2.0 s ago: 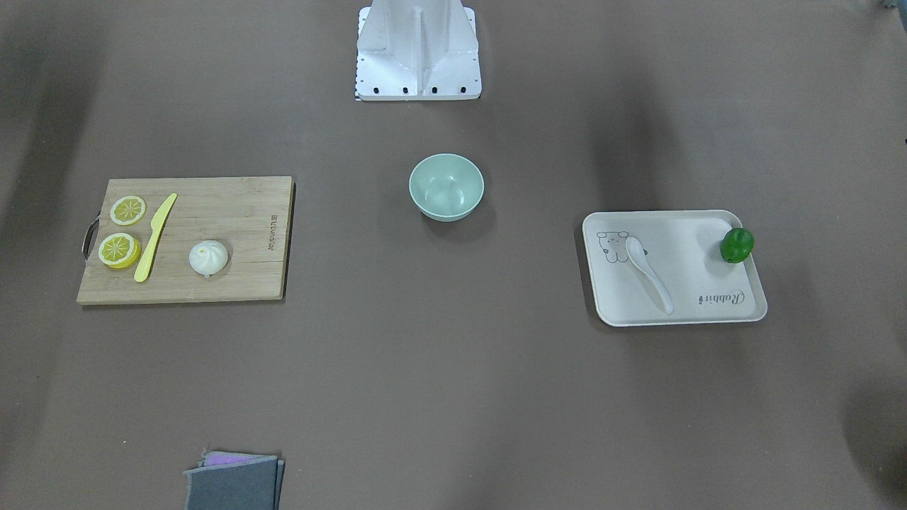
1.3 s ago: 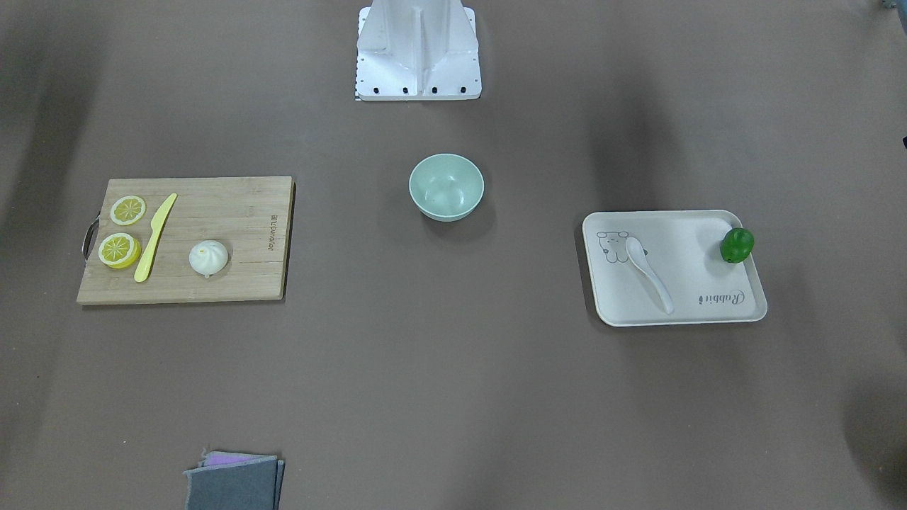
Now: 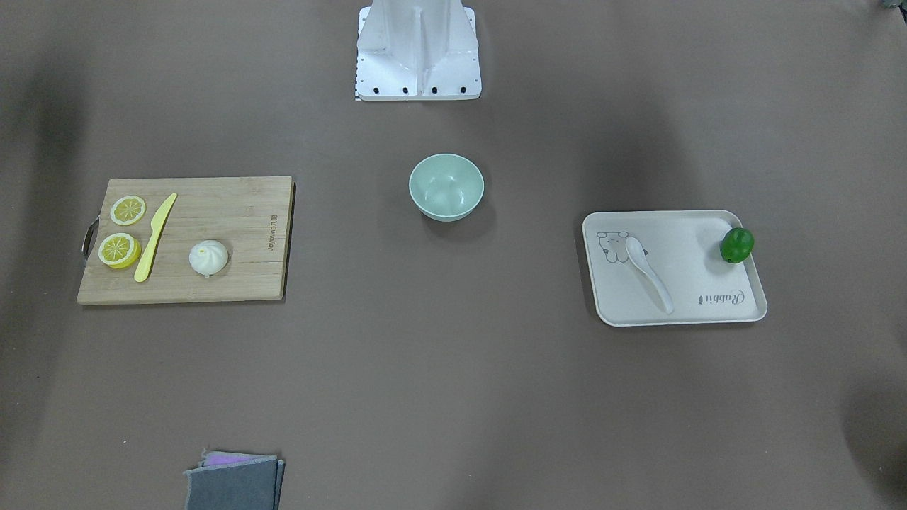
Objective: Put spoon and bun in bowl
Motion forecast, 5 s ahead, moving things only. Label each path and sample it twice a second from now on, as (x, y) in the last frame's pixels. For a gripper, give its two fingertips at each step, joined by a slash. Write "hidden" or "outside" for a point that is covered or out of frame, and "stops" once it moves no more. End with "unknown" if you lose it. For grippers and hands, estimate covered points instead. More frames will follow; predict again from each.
robot's left gripper: outside (889, 219)/(832, 204) (774, 248)/(728, 242) (709, 272)/(667, 272) (678, 282)/(648, 282) (672, 286)/(646, 287) (655, 289)/(651, 289) (641, 282)/(640, 282) (647, 281)/(630, 280) (648, 270)/(608, 268) (642, 270)/(604, 268)
robot's right gripper: outside outside (83, 215)/(24, 219) (141, 222)/(85, 225) (147, 222)/(91, 225) stops

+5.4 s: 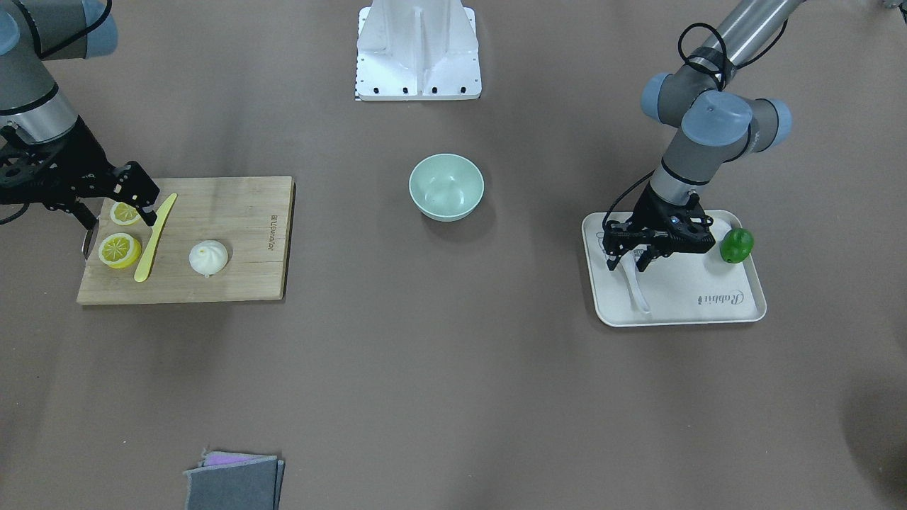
white spoon: (633, 279) (614, 272) (595, 265) (550, 245) (495, 220) (442, 202) stops
robot's left gripper: (638, 271)/(608, 270) (628, 271)/(614, 270) (605, 261)/(590, 260) (515, 236)/(501, 235) (460, 201)/(446, 199) (454, 189)/(434, 185) (484, 183)/(442, 172) (620, 204)/(572, 197) (834, 206)/(777, 192) (878, 199)/(820, 184) (879, 199)/(821, 183)
robot's right gripper: (152, 223)/(96, 226) (152, 222)/(96, 226) (153, 222)/(97, 225) (156, 221)/(100, 225) (158, 221)/(101, 225) (159, 221)/(103, 225) (162, 221)/(106, 226) (170, 225)/(114, 229) (192, 231)/(136, 233) (232, 242)/(182, 241) (223, 249)/(201, 248)

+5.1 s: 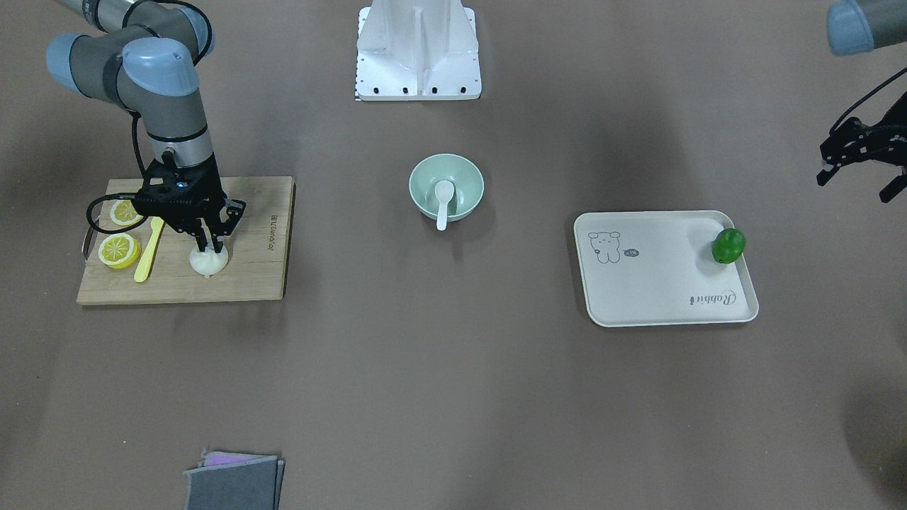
white bun: (208, 258) (233, 248) (324, 208) (424, 164) (447, 175) (456, 191) stops
robot's left gripper: (879, 199)/(821, 183) (879, 199)/(821, 184) (878, 199)/(820, 184) (878, 199)/(820, 185) (878, 198)/(821, 183) (881, 192)/(825, 180) outside/(863, 167) outside outside stops
robot's right gripper: (220, 250)/(205, 249) (233, 243)/(230, 243) (331, 205)/(328, 205) (433, 154)/(431, 154) (461, 141)/(441, 142) (467, 145)/(414, 148) (379, 193)/(321, 196) (210, 224)/(145, 233) outside outside outside

